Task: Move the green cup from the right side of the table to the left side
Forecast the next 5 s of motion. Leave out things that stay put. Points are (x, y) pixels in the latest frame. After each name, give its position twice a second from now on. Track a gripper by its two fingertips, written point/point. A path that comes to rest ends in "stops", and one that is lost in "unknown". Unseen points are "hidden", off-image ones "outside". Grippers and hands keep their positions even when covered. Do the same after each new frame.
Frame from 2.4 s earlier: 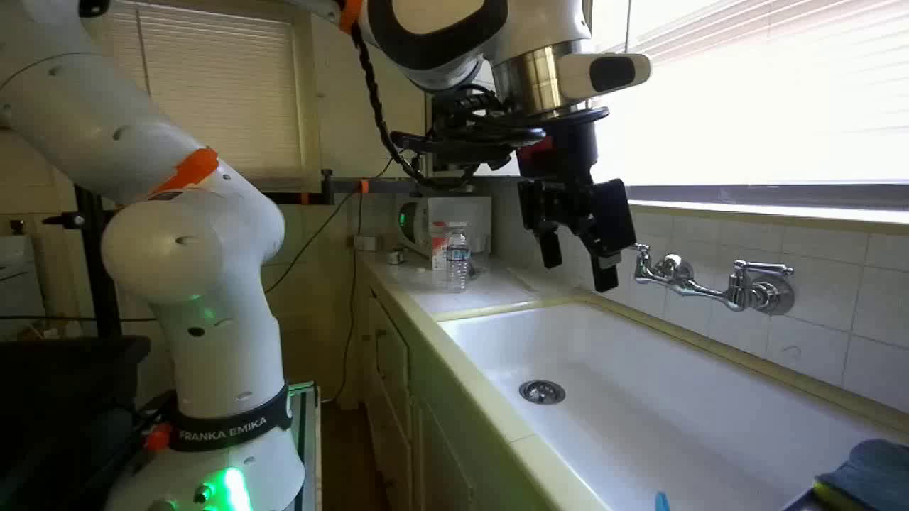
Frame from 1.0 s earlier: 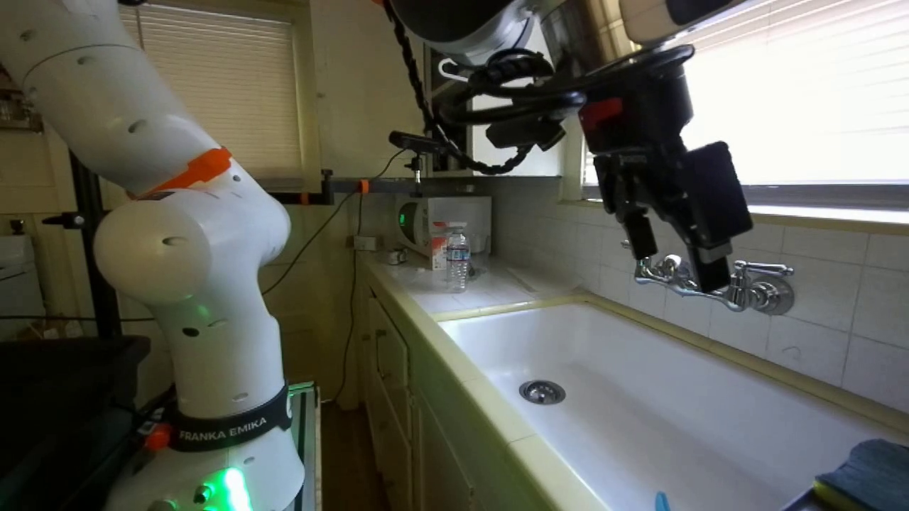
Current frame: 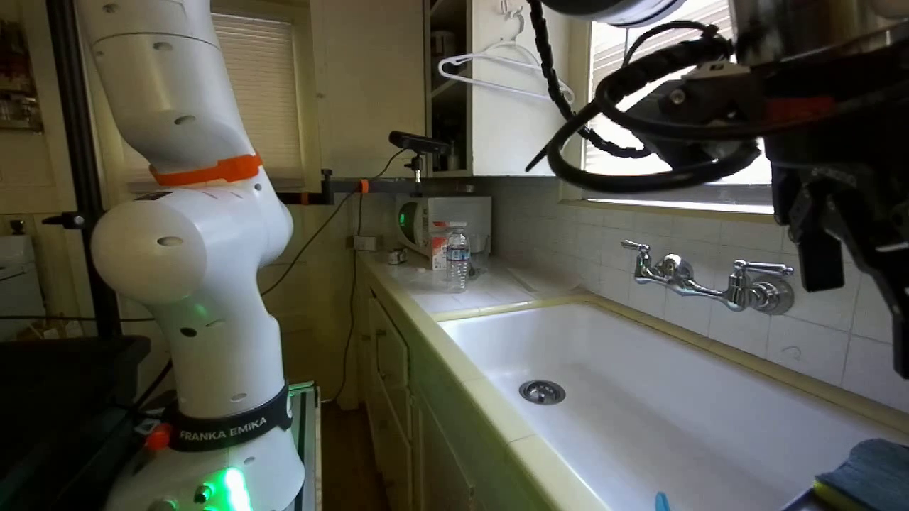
gripper: outside/(824, 294) outside/(856, 301) outside outside outside outside outside outside outside outside outside

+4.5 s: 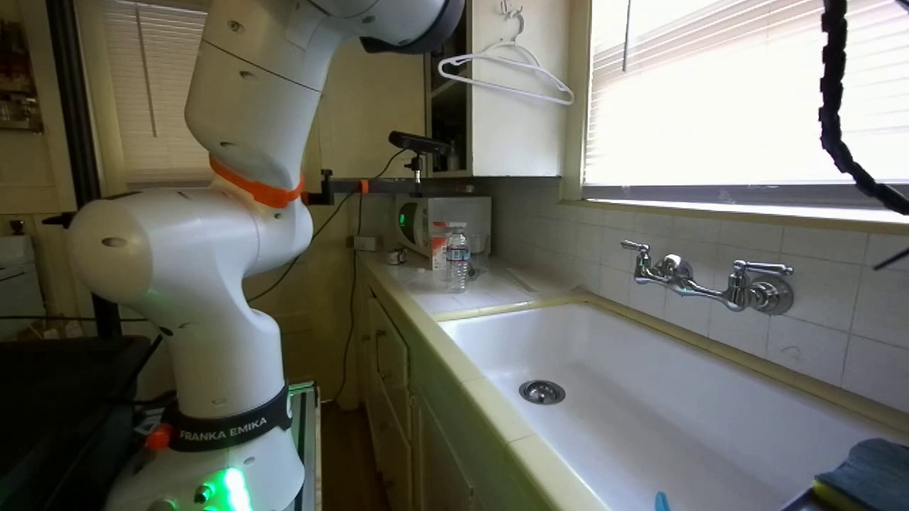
green plastic cup: hidden hidden hidden hidden hidden hidden (842, 321) (742, 339) (689, 359) (689, 362) (684, 384)
gripper: outside outside outside outside outside outside (827, 283)/(822, 282) (716, 311)/(713, 309) (670, 333)/(667, 331) (670, 336)/(667, 334) (661, 351)/(658, 349)

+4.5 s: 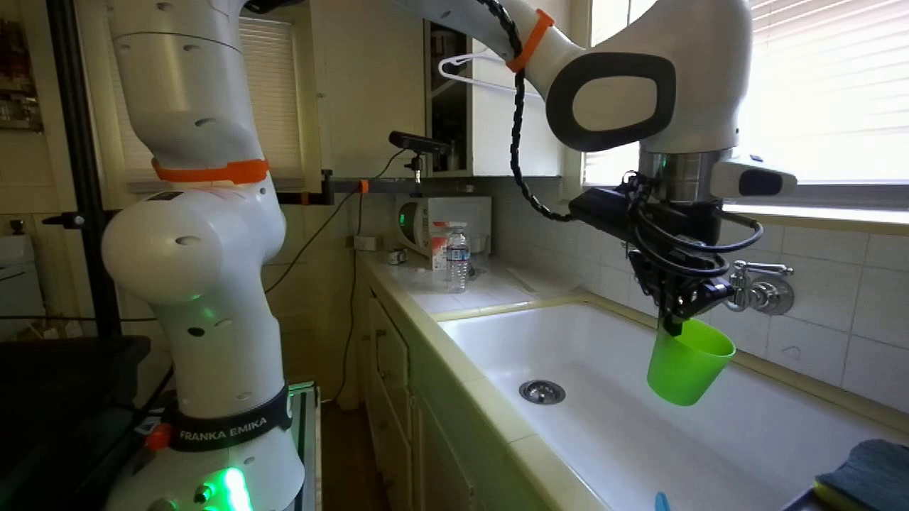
green plastic cup: (689, 362) (684, 386) (679, 410) (680, 436) (687, 461) (687, 469) (685, 462) (683, 455) (681, 451) (678, 450) (673, 449)
gripper: (670, 336)/(667, 334) (661, 353)/(658, 351) (658, 383)/(655, 381) (659, 412)/(657, 410) (665, 435)/(662, 434) (668, 448)/(666, 446) (661, 442)/(658, 440) (659, 434)/(656, 432) (662, 430)/(659, 429) (659, 430)/(656, 429) (654, 430)/(652, 429)

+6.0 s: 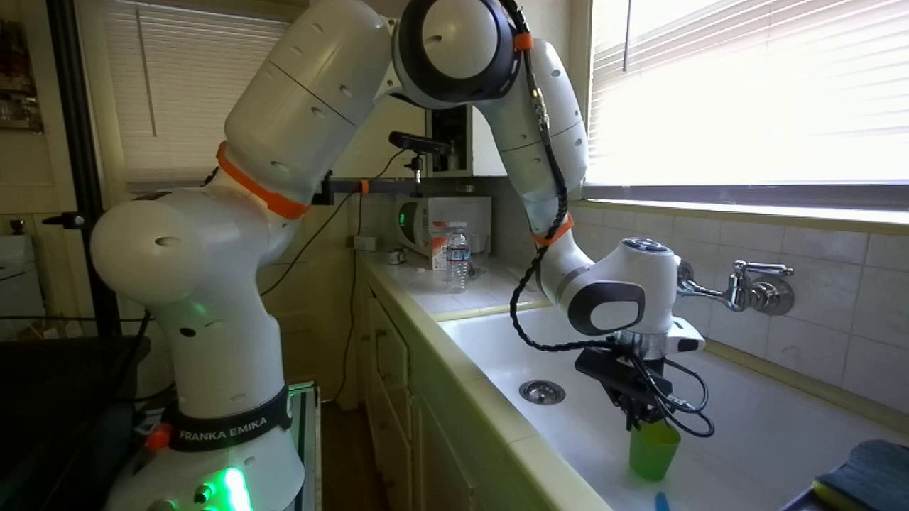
green plastic cup: (653, 450) (632, 446) (629, 443) (628, 441) (626, 440) (626, 440) (626, 440) (626, 440) (632, 439) (640, 436) (649, 434)
gripper: (634, 430)/(631, 428) (626, 456)/(598, 438) (634, 448)/(590, 420) (632, 439)/(589, 411) (639, 432)/(595, 405) (636, 423)/(593, 397) (648, 415)/(602, 391) (669, 430)/(621, 402) (658, 450)/(636, 434) (660, 441)/(656, 439) (670, 438)/(667, 436)

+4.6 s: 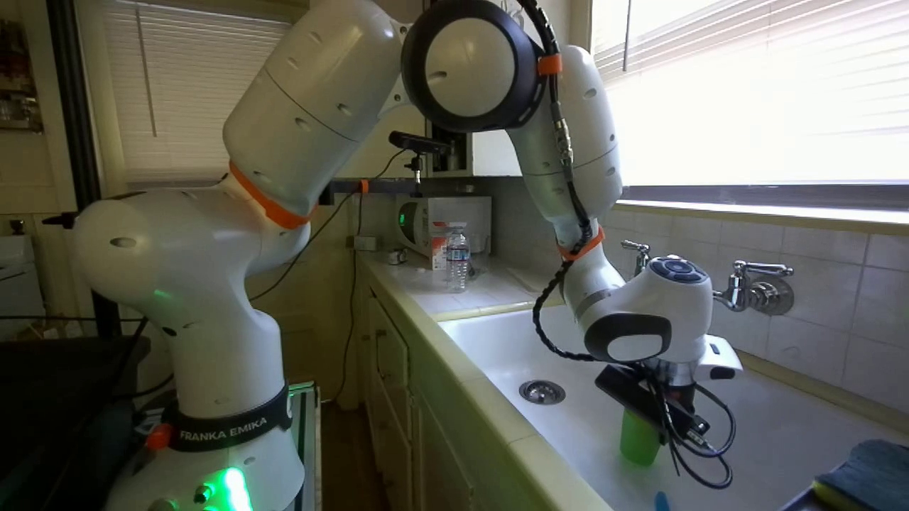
green plastic cup: (642, 436) (651, 433) (661, 442) stops
gripper: (662, 440)/(659, 438) (673, 439)/(669, 437) (683, 447)/(680, 445) (694, 454)/(674, 440) (708, 459)/(662, 427) (710, 458)/(660, 424) (705, 448)/(655, 416) (696, 435)/(645, 405) (679, 429)/(630, 398) (660, 413)/(616, 379) (646, 391)/(604, 357)

